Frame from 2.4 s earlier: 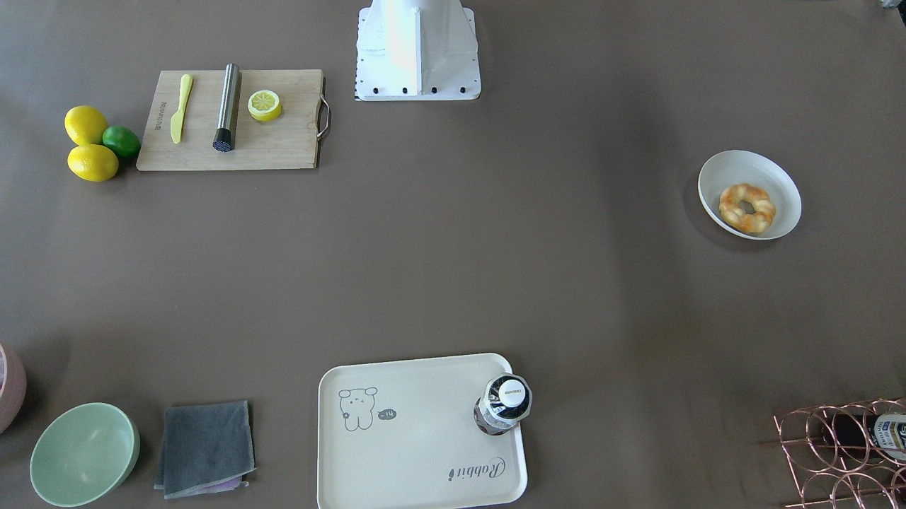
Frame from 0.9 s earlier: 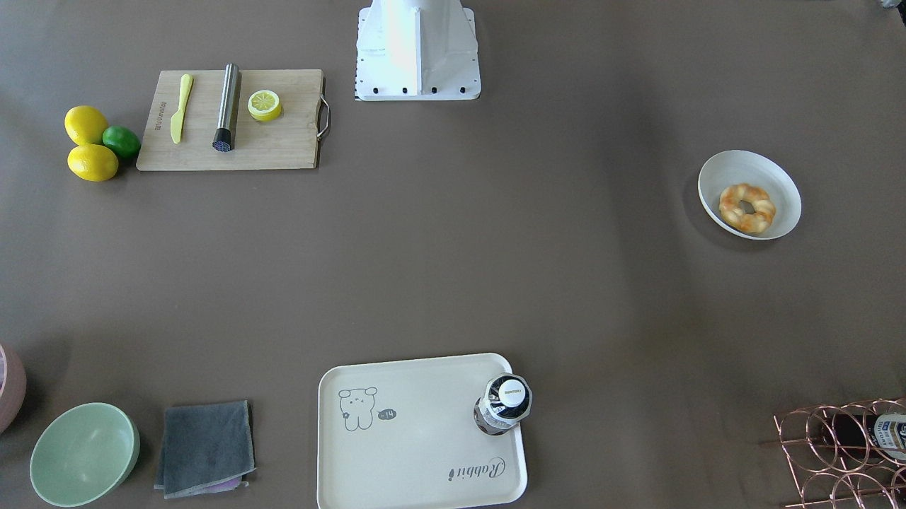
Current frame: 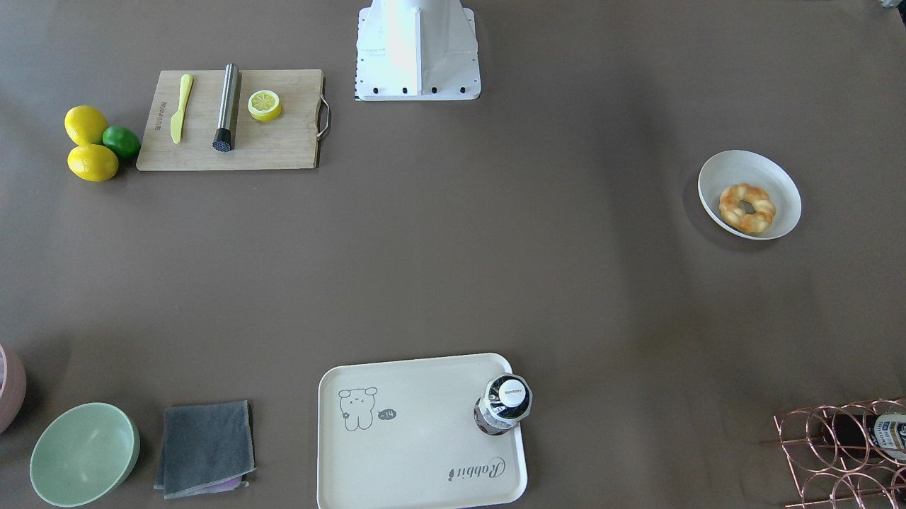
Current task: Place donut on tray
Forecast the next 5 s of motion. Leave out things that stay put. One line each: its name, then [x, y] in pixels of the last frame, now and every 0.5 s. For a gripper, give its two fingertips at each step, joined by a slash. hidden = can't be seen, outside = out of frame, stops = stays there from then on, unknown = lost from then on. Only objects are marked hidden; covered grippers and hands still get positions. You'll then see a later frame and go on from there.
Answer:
robot's left gripper: outside outside outside outside outside/[883, 162] [890, 190]/[843, 183] [843, 203]/[803, 195] [829, 205]/[793, 196] [820, 209]/[787, 201] [809, 213]/[782, 206] [791, 210]/[790, 209]

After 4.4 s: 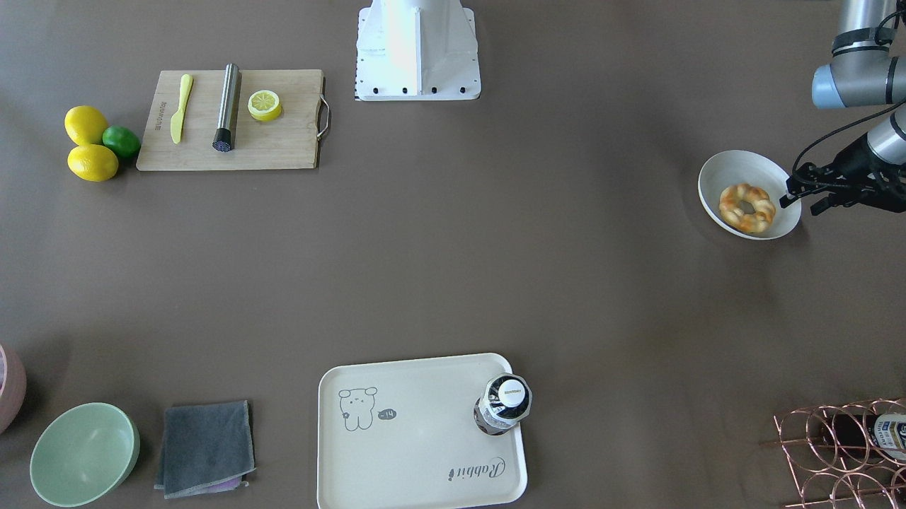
white shallow bowl: [749, 195] [735, 195] [721, 194] [701, 195] [621, 215] [538, 224] [446, 198] [430, 197] [423, 199] [415, 201] [415, 201]
golden twisted donut: [746, 208] [733, 208] [720, 209] [701, 211] [627, 232] [548, 243] [457, 215] [442, 213] [434, 215] [426, 216] [427, 217]
robot's left gripper: [811, 213]/[782, 206] [793, 211]/[792, 211] [774, 202]/[773, 201] [752, 205]/[751, 205] [698, 244]/[697, 244] [599, 221]/[598, 221] [512, 194]/[511, 194] [483, 185]/[482, 185] [479, 191]/[477, 191] stops
robot's right gripper: outside outside outside outside outside [28, 217]/outside [95, 221]/[42, 233] [218, 218]/[166, 227] [312, 189]/[262, 198] [365, 176]/[314, 181] [375, 185]/[334, 187]

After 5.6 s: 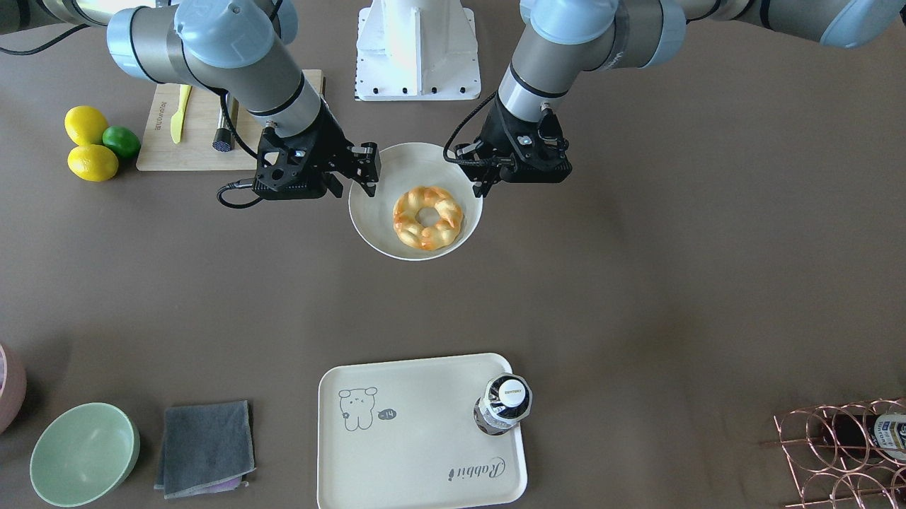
white shallow bowl: [415, 201] [416, 201] [417, 202] [410, 212] [393, 237] [368, 282] [342, 328] [370, 375] [386, 398] [390, 403] [395, 408]
golden twisted donut: [428, 218] [428, 219] [429, 220] [421, 230] [405, 255] [382, 301] [359, 346] [382, 395] [395, 419] [399, 424] [402, 429]
robot's left gripper: [479, 194]/[478, 194] [479, 195]/[478, 195] [481, 194]/[476, 194] [504, 193]/[461, 193] [516, 198]/[464, 199] [524, 208]/[472, 208] [531, 213]/[478, 213] [537, 216]/[484, 217] [603, 227]/[550, 227] [766, 233]/[708, 232] [866, 230]/[805, 225]
robot's right gripper: [369, 194]/[346, 195] [360, 197]/[355, 197] [360, 196]/[358, 196] [354, 200]/[352, 200] [340, 222]/[338, 222] [283, 265]/[281, 265] [274, 308]/[272, 308] [325, 353]/[323, 352] [340, 363]/[338, 362] [347, 369]/[346, 368] [347, 391]/[346, 390]

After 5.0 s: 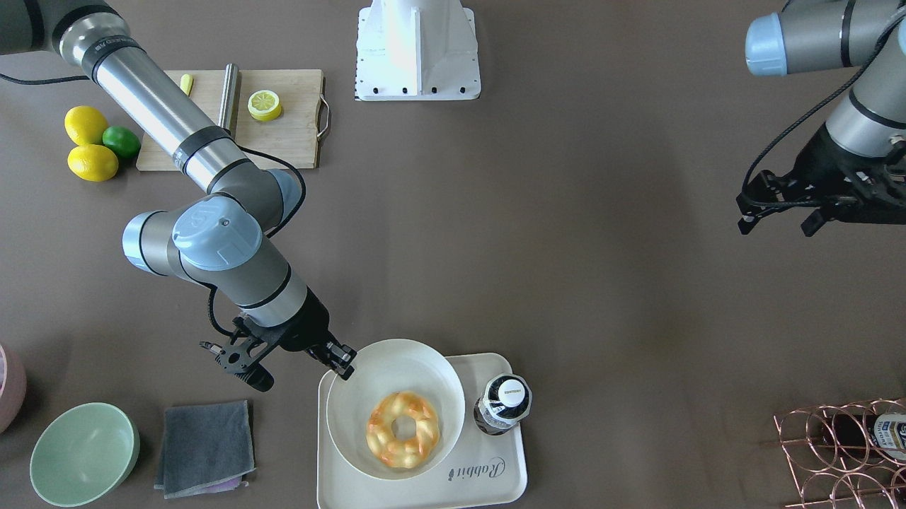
white shallow bowl: [395, 409] [396, 423] [396, 438] stops
golden twisted donut: [402, 430] [401, 446] [399, 462] stops
robot's left gripper: [869, 230]/[808, 225] [888, 233]/[825, 227] [894, 234]/[830, 229] outside/[875, 229] outside outside outside outside outside outside outside
robot's right gripper: [346, 393]/[345, 392] [346, 401]/[344, 400] [352, 408]/[327, 390] [256, 392]/[217, 366] [44, 355]/outside [4, 280]/outside outside outside outside outside outside

